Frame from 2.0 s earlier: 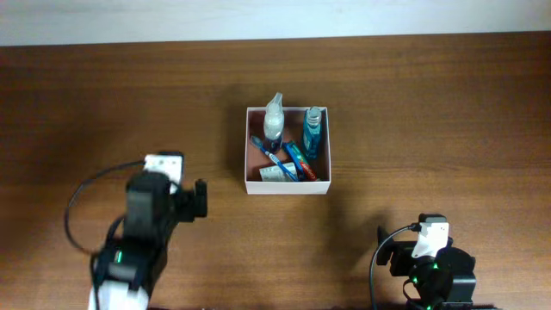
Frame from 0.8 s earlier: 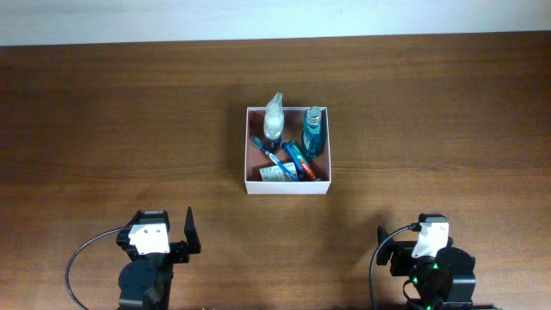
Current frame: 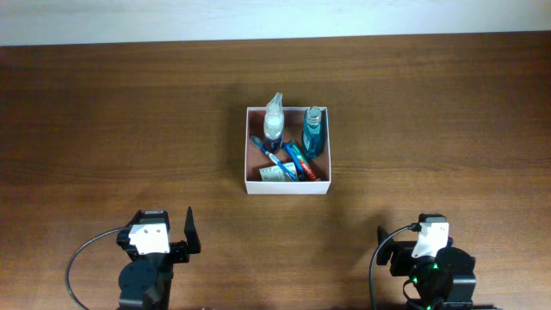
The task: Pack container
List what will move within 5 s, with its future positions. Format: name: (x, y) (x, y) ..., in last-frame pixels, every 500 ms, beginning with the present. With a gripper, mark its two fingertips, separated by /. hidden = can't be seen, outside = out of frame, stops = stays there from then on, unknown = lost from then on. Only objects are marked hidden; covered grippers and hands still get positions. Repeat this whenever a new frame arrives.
robot's right gripper: (379, 229)/(419, 228) (379, 232)/(420, 231) (386, 210)/(431, 202) (382, 218)/(426, 210) stops

